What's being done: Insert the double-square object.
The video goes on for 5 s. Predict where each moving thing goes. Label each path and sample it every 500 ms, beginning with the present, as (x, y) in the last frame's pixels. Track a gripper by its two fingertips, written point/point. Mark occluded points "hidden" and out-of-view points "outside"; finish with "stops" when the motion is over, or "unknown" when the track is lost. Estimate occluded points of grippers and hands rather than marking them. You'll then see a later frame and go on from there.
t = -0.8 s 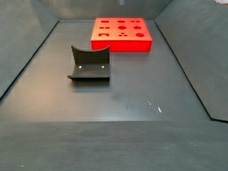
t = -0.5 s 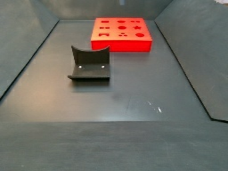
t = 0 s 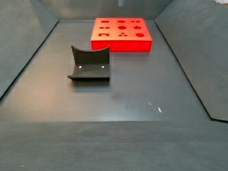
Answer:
blue-gray double-square peg: (121, 2) (118, 1) (117, 1) (115, 2) (111, 3) (108, 4) (107, 7) (106, 9) (106, 12) (106, 16) (106, 19)
robot gripper: outside outside outside outside outside outside outside outside (106, 3)/(106, 1) (106, 8)/(106, 7) (106, 13)/(106, 11)

